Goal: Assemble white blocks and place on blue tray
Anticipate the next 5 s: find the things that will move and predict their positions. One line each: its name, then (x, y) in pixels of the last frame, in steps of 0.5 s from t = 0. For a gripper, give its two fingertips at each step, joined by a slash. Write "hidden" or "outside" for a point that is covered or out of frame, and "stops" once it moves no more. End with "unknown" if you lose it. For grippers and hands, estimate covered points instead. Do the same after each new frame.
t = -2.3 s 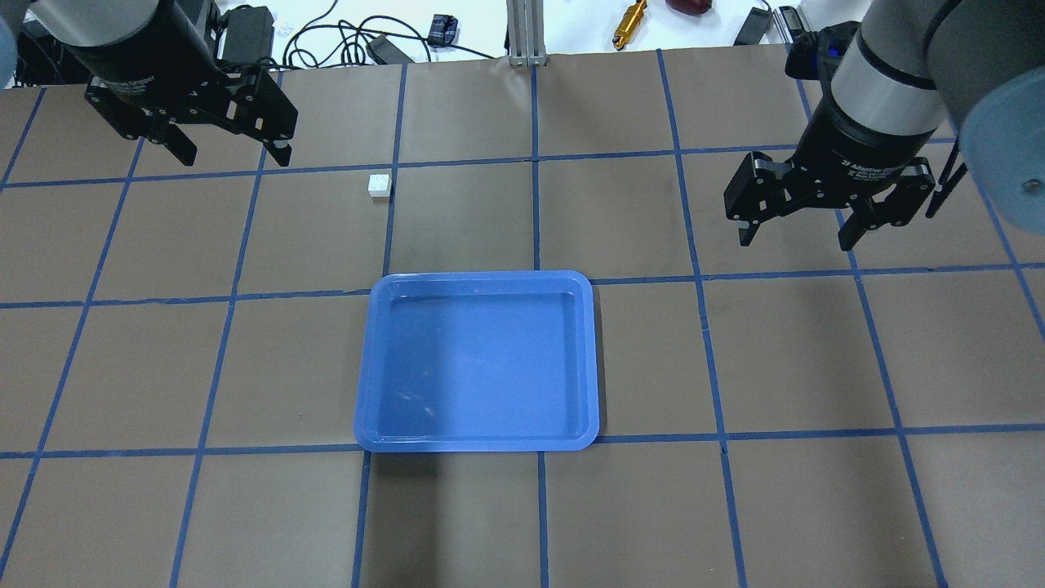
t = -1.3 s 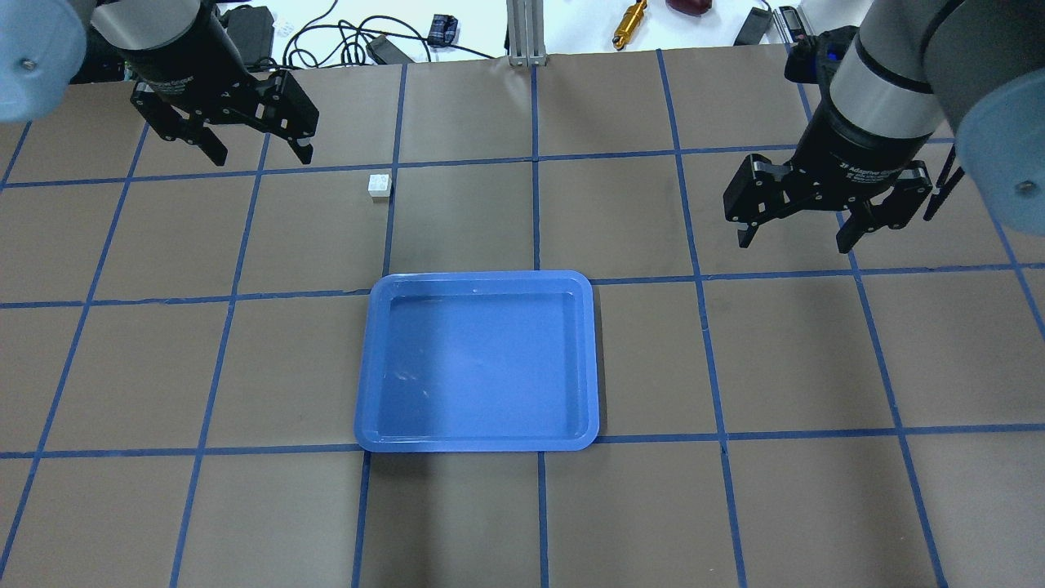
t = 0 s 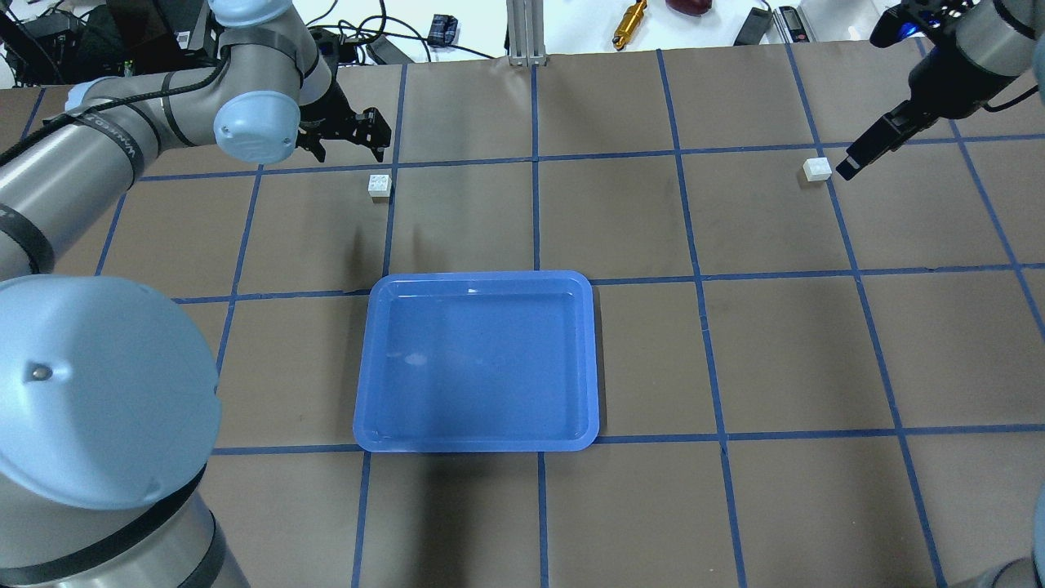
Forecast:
white block: (379, 186) (379, 186) (379, 186) (377, 181) (382, 190) (403, 229) (424, 271) (448, 315) (465, 341) (476, 352) (482, 361)
robot's left gripper: (326, 157)/(378, 156) (345, 171)/(394, 172) (357, 182)/(404, 183) (372, 182)/(391, 183) (373, 178)/(392, 178) (395, 218)/(417, 218) (414, 280)/(437, 279) (445, 309)/(468, 308) (456, 340)/(478, 337) (466, 350)/(488, 347) (466, 356)/(500, 354)
robot's right gripper: (843, 173)/(886, 147) (871, 164)/(892, 126) (878, 174)/(878, 129) (868, 172)/(865, 127) (861, 167)/(852, 125) (855, 172)/(841, 132) (847, 181)/(830, 140) (840, 187)/(823, 149) (832, 189)/(815, 152) (824, 186)/(812, 163) (818, 178)/(810, 161)

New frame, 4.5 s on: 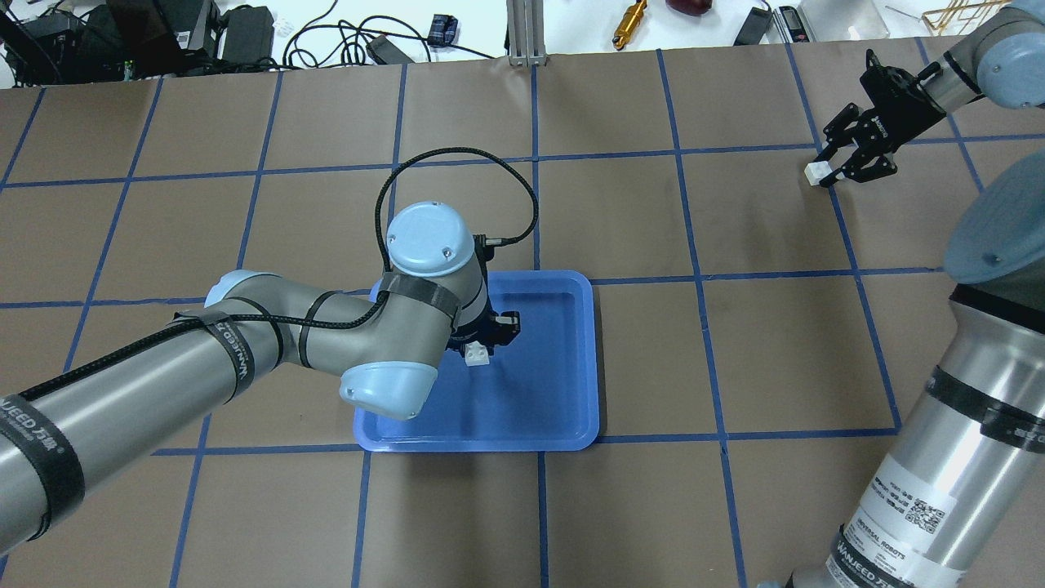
white block: (818, 172) (811, 165) (783, 145) (739, 146) (691, 173) (634, 257) (588, 311) (553, 338) (536, 350) (529, 356) (523, 358)
robot's left gripper: (467, 350)/(489, 348) (463, 356)/(503, 353) (441, 331)/(497, 328) (400, 315)/(463, 311) (377, 313)/(445, 310) (371, 290)/(439, 281) (344, 280)/(409, 273) (367, 310)/(419, 302) (422, 339)/(428, 337) (451, 348)/(452, 348) (456, 350)/(457, 350)
robot's right gripper: (823, 185)/(813, 164) (817, 177)/(809, 160) (788, 156)/(780, 139) (731, 151)/(725, 134) (679, 187)/(678, 169) (633, 266)/(632, 244) (585, 328)/(586, 303) (549, 350)/(550, 326) (532, 368)/(533, 344) (529, 374)/(529, 351) (522, 370)/(523, 346)

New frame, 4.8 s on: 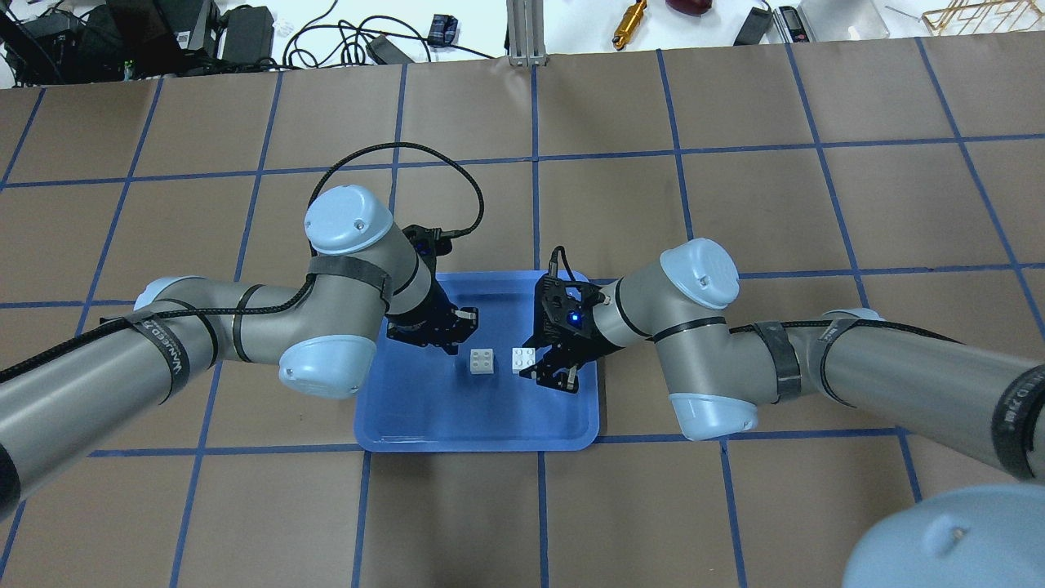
robot's left gripper: (455, 349)/(455, 348) (461, 350)/(461, 350) (464, 353)/(464, 353) (464, 356)/(464, 356) (470, 357)/(470, 357) stops
robot's right gripper: (523, 372)/(523, 349) (520, 367)/(522, 344) (512, 366)/(514, 343) (507, 370)/(509, 347) (506, 369)/(508, 346) (506, 369)/(508, 346) (507, 374)/(511, 341) (517, 378)/(524, 324) (515, 348)/(533, 297) (523, 310)/(559, 269) (561, 250)/(610, 222)

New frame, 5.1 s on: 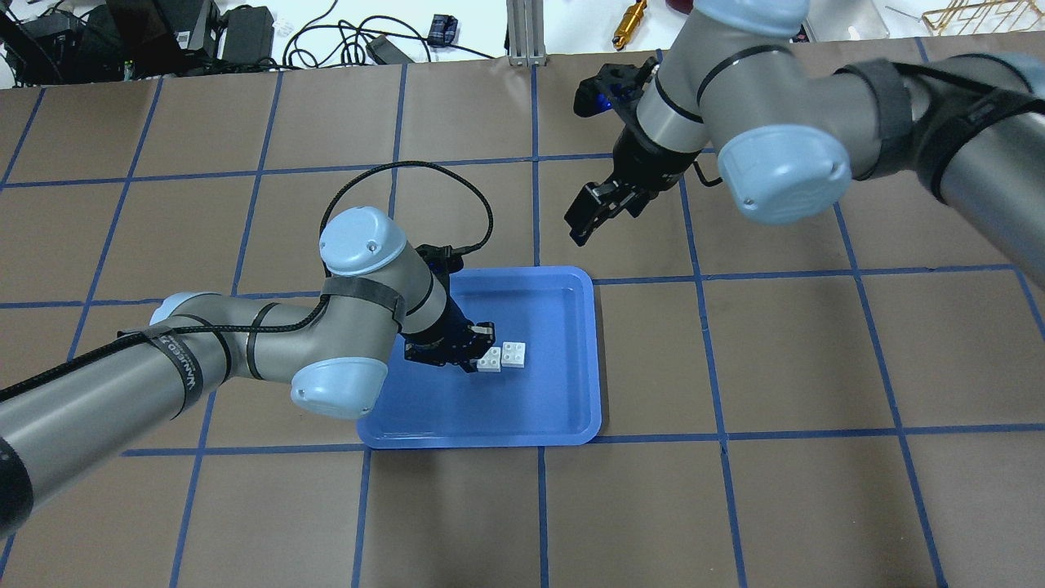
robot's left gripper: (472, 366)/(473, 366) (475, 364)/(475, 363) (476, 364)/(477, 364) (477, 364)/(478, 364) (481, 362)/(481, 362) (481, 362)/(482, 362) (482, 362)/(483, 362) (482, 362)/(483, 362) (483, 360)/(483, 360) (480, 348)/(483, 348) (460, 317)/(470, 316)
robot's right gripper: (576, 238)/(627, 213) (643, 219)/(706, 198) (723, 209)/(797, 189) (729, 201)/(809, 190) (730, 199)/(815, 195) (737, 193)/(824, 191) (736, 190)/(823, 188) (737, 182)/(825, 182) (739, 178)/(827, 177) stops

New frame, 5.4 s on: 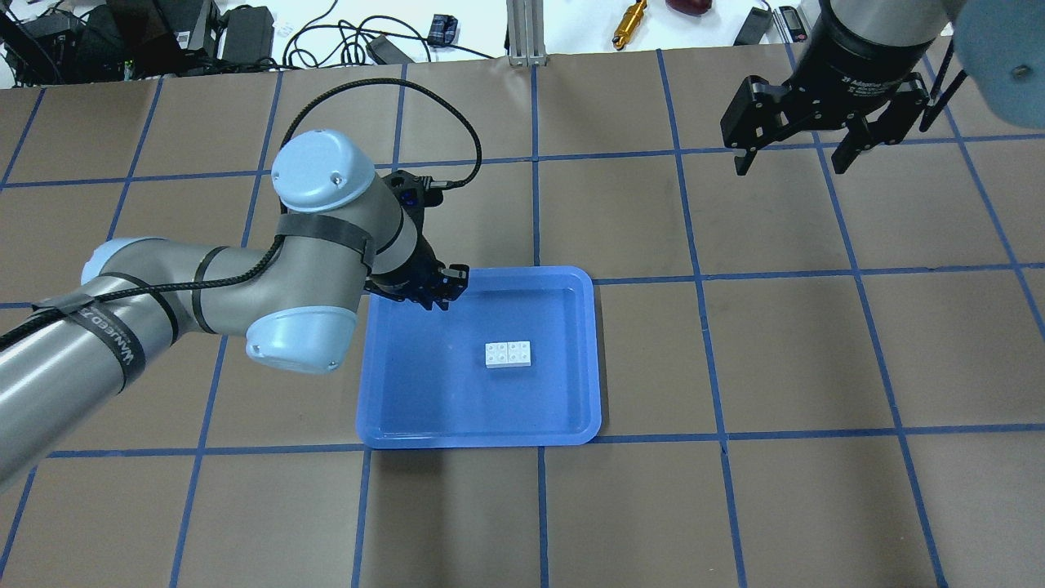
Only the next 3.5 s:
robot's left gripper: (425, 298)/(440, 298) (368, 266)/(387, 267) (282, 242)/(319, 244) (186, 211)/(273, 214) (172, 182)/(264, 185) (204, 180)/(290, 187) (205, 173)/(291, 181) (206, 170)/(292, 179)
robot's right gripper: (742, 169)/(831, 168) (742, 174)/(832, 173) (741, 175)/(829, 175) (738, 185)/(825, 184) (736, 198)/(822, 198) stops

